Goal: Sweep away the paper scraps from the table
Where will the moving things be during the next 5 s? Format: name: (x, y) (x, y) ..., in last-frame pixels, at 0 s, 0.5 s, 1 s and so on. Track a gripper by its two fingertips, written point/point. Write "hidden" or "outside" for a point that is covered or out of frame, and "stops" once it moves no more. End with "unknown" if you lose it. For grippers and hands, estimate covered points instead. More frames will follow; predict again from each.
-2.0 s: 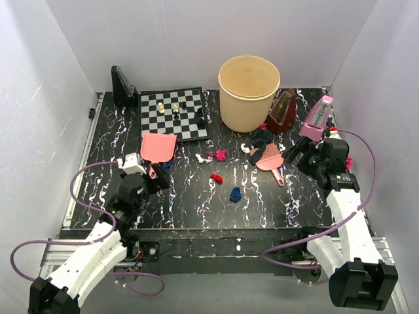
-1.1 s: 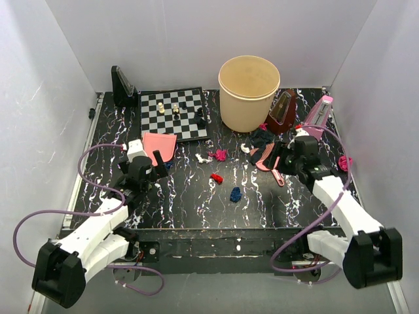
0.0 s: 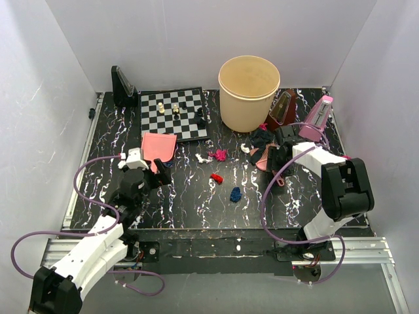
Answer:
pink hand brush: (270, 162) (266, 163) (251, 169) (240, 170) (230, 166) (228, 166) (226, 167) (221, 162) (212, 143) (219, 132) (231, 134)
long black paper scrap: (257, 155) (257, 153) (244, 152) (227, 160) hidden hidden hidden hidden (229, 160) stops
robot's left gripper: (148, 171)/(169, 167) (148, 170)/(169, 166) (168, 174)/(185, 169) (195, 174)/(208, 165) (214, 170)/(223, 161) (216, 163)/(223, 156) (221, 163)/(224, 160) (220, 162)/(221, 161) (205, 143)/(205, 142) (213, 133)/(213, 132) (227, 134)/(227, 134)
robot's right gripper: (269, 174)/(282, 176) (269, 173)/(272, 173) (258, 181)/(262, 181) (248, 181)/(251, 180) (238, 177)/(242, 176) (235, 179)/(239, 178) (233, 177)/(237, 176) (227, 173)/(245, 168) (239, 164)/(252, 164) (235, 154)/(243, 154) (239, 150)/(245, 149)

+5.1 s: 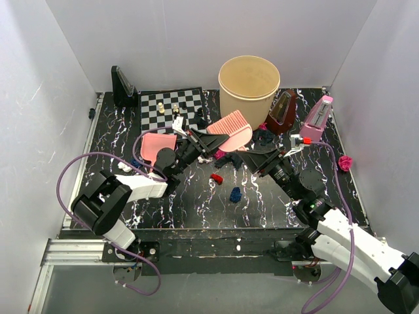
pink hand brush: (234, 135) (234, 133) (234, 132) (233, 131) (232, 130) (233, 130) hidden hidden hidden (269, 125) (262, 127)
robot's left gripper: (228, 135)/(228, 134) (229, 135)/(229, 134) (229, 134)/(228, 133) (227, 132)/(227, 132) (228, 133)/(227, 132) (227, 136)/(225, 133) (195, 142)/(208, 137) (161, 160)/(183, 156) (153, 165)/(176, 161) stops
robot's right gripper: (239, 150)/(244, 149) (243, 149)/(246, 148) (242, 150)/(244, 150) (242, 151)/(244, 151) (244, 150)/(245, 150) (248, 150)/(248, 150) (274, 152)/(274, 152) (282, 151)/(282, 151) (283, 141)/(284, 141) (276, 136)/(276, 136) (270, 134)/(270, 134)

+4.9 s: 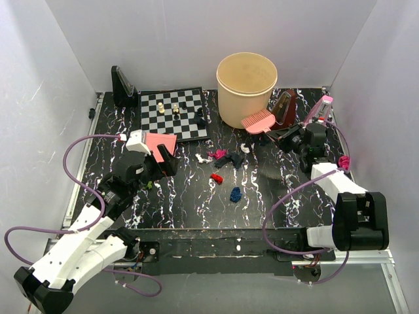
pink hand brush: (261, 124) (264, 142) (266, 144) (265, 139) (267, 140) (253, 133) (249, 131) (249, 130) (238, 130) (222, 130) (219, 130)
pink dustpan: (158, 151) (158, 151) (158, 151) (158, 151) (158, 151) (158, 151) (158, 151) (158, 151) (152, 141) (144, 128) (142, 123)
black paper scrap: (261, 139) hidden (258, 154) (260, 151) stops
magenta paper scrap: hidden (261, 130) (253, 139) (247, 141) (253, 141) (253, 141) (253, 141) (253, 141) hidden hidden hidden
robot's left gripper: (156, 163)/(178, 159) (156, 163)/(178, 160) (159, 165)/(180, 162) (152, 171)/(174, 164) (146, 169)/(170, 164) (144, 162)/(167, 159) (146, 167)/(165, 163) (146, 170)/(161, 166) (152, 167)/(157, 166) (147, 151)/(152, 149) (145, 148)/(150, 146)
robot's right gripper: (269, 132)/(269, 133) (271, 148)/(272, 149) (274, 152)/(274, 152) (265, 147)/(265, 147) (280, 144)/(280, 144) (264, 139)/(264, 139) (261, 138)/(261, 139) (262, 138)/(262, 138) (261, 138)/(262, 139) (239, 143)/(239, 143) (221, 124)/(221, 125)

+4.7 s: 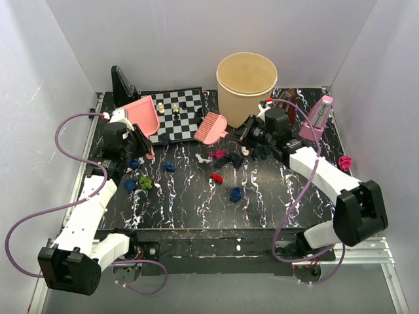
pink hand brush: (215, 130) (222, 130) (229, 130) (226, 129) (187, 134) (177, 146) (168, 155) (159, 162) (167, 164) (164, 156) (192, 166)
pink dustpan: (141, 122) (142, 123) (144, 125) (144, 126) (138, 127) (134, 127) (127, 125) (114, 126) (104, 127) (108, 127) (124, 127)
green paper scrap: (145, 183) (145, 183) (145, 183) (145, 183) (145, 183) (145, 183) (145, 183) (158, 184) (173, 186) (182, 186) (197, 179)
blue paper scrap: (169, 167) (169, 167) (169, 167) (169, 167) (169, 167) (169, 167) (169, 167) (172, 169) (176, 169) (183, 164) hidden
blue paper scrap: (131, 185) (131, 185) (131, 185) (131, 185) (131, 185) (131, 185) (131, 185) (146, 184) (165, 182) (178, 177) hidden
blue paper scrap: (134, 164) (134, 164) (134, 164) (134, 164) (134, 164) hidden hidden hidden hidden (194, 152) hidden
white paper scrap: (126, 169) (126, 169) (126, 169) (126, 169) (126, 169) (126, 169) (126, 169) (143, 163) (165, 157) (185, 155) (185, 152)
small black paper scrap: (201, 122) (207, 129) (214, 136) (219, 142) (219, 142) hidden hidden hidden hidden hidden hidden
robot's left gripper: (144, 144)/(150, 142) (146, 148)/(151, 147) (148, 148)/(154, 147) (148, 148)/(153, 147) (140, 150)/(146, 149) (135, 149)/(141, 149) (132, 149)/(138, 148) (114, 151)/(120, 149) (114, 150)/(121, 148) (116, 149)/(123, 148) (128, 148)/(135, 148)
robot's right gripper: (227, 135)/(228, 136) (215, 120)/(216, 121) (218, 133)/(218, 133) (236, 133)/(236, 134) (186, 135)/(187, 135) (192, 149)/(193, 149) (177, 152)/(178, 153) (141, 165)/(142, 165) (186, 157)/(187, 157) (167, 156)/(168, 156) (200, 162)/(201, 162)

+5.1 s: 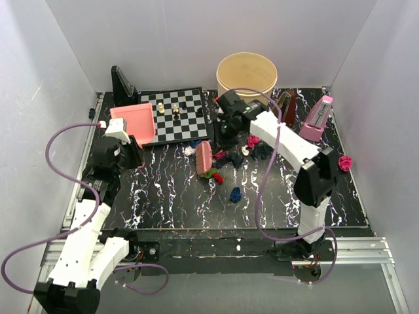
pink hand brush: (206, 157) (179, 174) (166, 173) (184, 159) (221, 151) (280, 148) (339, 146) (349, 159) (322, 161) (295, 149) (278, 144)
pink dustpan: (134, 129) (136, 130) (137, 130) (140, 130) (144, 131) (149, 132) (154, 133) stops
black paper scrap: (261, 152) (261, 152) hidden (261, 152) (261, 152) (261, 152) (261, 152) (261, 152) (261, 152) (256, 152) (252, 153)
round magenta paper scrap: (345, 163) (345, 163) (345, 163) (345, 163) (345, 163) hidden hidden hidden hidden (259, 134) (253, 135)
blue paper scrap: (195, 144) (195, 144) hidden hidden hidden hidden (208, 142) stops
white paper scrap: (189, 151) (189, 151) hidden hidden hidden hidden (208, 150) stops
robot's left gripper: (136, 151)/(142, 150) (138, 152)/(144, 152) (139, 152)/(145, 152) (141, 153)/(147, 153) (143, 153)/(149, 153) (145, 153)/(151, 153) (152, 154)/(158, 154) stops
robot's right gripper: (213, 153)/(214, 153) (191, 169)/(191, 169) (177, 170)/(178, 170) (188, 152)/(189, 152) (218, 145)/(219, 146) (274, 134)/(275, 135) (331, 148)/(332, 148) (344, 158)/(344, 158) (323, 159)/(323, 159) (289, 144)/(290, 144) (292, 142)/(293, 142)

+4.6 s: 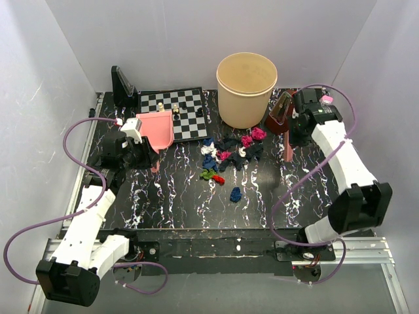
pink hand brush: (289, 145) (274, 144) (259, 142) (245, 156) (228, 185) (235, 191) (213, 164) (204, 172) (215, 150) (223, 144) (222, 143)
pink dustpan: (155, 134) (157, 135) (159, 136) (161, 139) (164, 143) (166, 148) (166, 148) (164, 147) (179, 164) (184, 173) (184, 173)
red paper scrap: (219, 179) (219, 179) (219, 179) hidden hidden (219, 179) hidden (218, 172) (227, 163) stops
blue paper scrap: (236, 194) (236, 194) (236, 194) hidden hidden hidden (249, 174) stops
magenta paper scrap: (223, 156) (223, 156) (223, 156) (223, 156) (222, 156) hidden hidden (225, 155) (231, 150) stops
magenta paper scrap: (247, 141) (244, 142) (241, 144) hidden hidden hidden (242, 148) stops
round magenta paper scrap: (259, 134) (251, 136) (244, 138) hidden hidden hidden hidden hidden (248, 143) stops
green paper scrap: (208, 174) (208, 174) (208, 174) (208, 174) (208, 174) (208, 174) (205, 175) hidden (217, 168) stops
robot's left gripper: (154, 156)/(159, 156) (154, 156)/(160, 156) (156, 157)/(161, 157) (158, 158)/(163, 158) (160, 163)/(165, 163) (161, 167)/(166, 167) (160, 167)/(165, 167) (159, 167)/(164, 166) (168, 179)/(173, 179) (170, 186)/(176, 187) (162, 179)/(182, 179)
robot's right gripper: (294, 146)/(294, 146) (289, 135)/(289, 135) (264, 136)/(264, 136) (268, 135)/(268, 134) (239, 181)/(239, 180) (240, 184)/(241, 183) (222, 160)/(222, 160) (210, 166)/(210, 166) (228, 147)/(229, 147) (237, 142)/(238, 142) (241, 140)/(241, 140)

